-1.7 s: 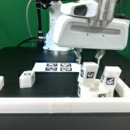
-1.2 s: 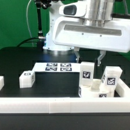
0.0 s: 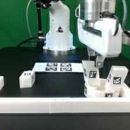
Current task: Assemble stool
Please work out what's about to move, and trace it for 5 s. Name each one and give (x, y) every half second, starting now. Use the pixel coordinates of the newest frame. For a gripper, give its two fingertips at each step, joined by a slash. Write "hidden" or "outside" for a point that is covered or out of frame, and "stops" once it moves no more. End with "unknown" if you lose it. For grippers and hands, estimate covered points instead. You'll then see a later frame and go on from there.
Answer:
gripper: (94, 62)/(98, 66) (95, 61)/(100, 67) (95, 57)/(104, 62) (88, 58)/(110, 61) (86, 59)/(111, 60) (86, 59)/(108, 57) (88, 61)/(103, 57) (89, 62)/(97, 57) (92, 67)/(90, 61) (92, 68)/(89, 63) (90, 67)/(90, 64)

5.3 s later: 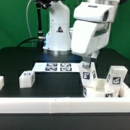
white stool leg: (88, 75) (91, 74) (92, 74) (93, 75) (94, 75) (96, 75) stops
gripper: (88, 67)/(91, 64) (87, 65)/(97, 65) (87, 65)/(99, 66) (88, 64)/(100, 66) (89, 65)/(99, 67) (94, 64)/(99, 67) (95, 63)/(100, 68) (94, 58)/(106, 63) (90, 60)/(112, 62) (88, 61)/(113, 61) (96, 61)/(117, 60)

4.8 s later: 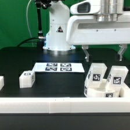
white stool leg: (95, 76) (95, 76) (95, 76) (95, 76) (95, 76) (95, 76) (95, 75) (92, 76) (89, 76) (88, 76) (86, 76)
white stool leg: (117, 79) (117, 79) (117, 79) (117, 79) (117, 79) (117, 79) (116, 79) (110, 80) (105, 82) (103, 82) (101, 82)
round white stool seat: (102, 90) (102, 90) (102, 90) (102, 90) (102, 90) (102, 90) (101, 90) (99, 91) (97, 92) stops
gripper: (93, 61)/(116, 60) (95, 62)/(114, 59) (98, 64)/(109, 60) (98, 65)/(101, 60) (100, 67)/(95, 61) (97, 69)/(91, 63) (94, 68)/(91, 64) (87, 67)/(91, 65) (84, 66)/(93, 65) (83, 66)/(94, 66) (83, 66)/(94, 67)

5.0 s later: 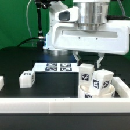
white stool leg: (86, 76) (87, 76) (90, 76) (93, 75) (95, 75) stops
round white stool seat: (96, 92) (98, 92) (101, 93) (104, 93) (105, 93) stops
gripper: (83, 66)/(94, 67) (85, 65)/(95, 68) (89, 65)/(96, 68) (97, 65)/(98, 69) (101, 63)/(100, 69) (100, 56)/(105, 61) (98, 58)/(115, 61) (95, 58)/(118, 59) (95, 59)/(119, 57) (96, 62)/(118, 59) (96, 64)/(111, 59)

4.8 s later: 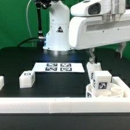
white stool leg: (95, 75) (95, 75) (95, 75) (94, 75) (93, 75) (95, 75) (98, 75) stops
white stool leg: (102, 84) (102, 84) (102, 84) (102, 84) (102, 84) (98, 84) (93, 83) (92, 83) stops
round white stool seat: (105, 93) (105, 93) (105, 93) (104, 93) (103, 93) (102, 93) (101, 93) stops
gripper: (96, 63)/(115, 58) (95, 67)/(104, 61) (94, 69)/(100, 64) (94, 69)/(99, 65) (93, 68)/(100, 66) (91, 67)/(102, 66) (92, 66)/(104, 66) (75, 54)/(97, 54) (72, 54)/(96, 54) (42, 59)/(66, 59) (38, 61)/(63, 61)

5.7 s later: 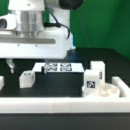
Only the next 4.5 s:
white stool leg: (27, 79) (27, 79) (27, 79) (27, 79) (27, 79) (28, 79) (40, 70) (48, 64) (55, 60) (71, 49)
gripper: (17, 73)/(40, 73) (12, 77)/(34, 77) (13, 78)/(34, 77) (15, 78)/(36, 78) (18, 77)/(38, 77) (23, 79)/(33, 79) (31, 70)/(41, 70) (40, 67)/(51, 67) (53, 57)/(65, 58) (59, 53)/(71, 54)

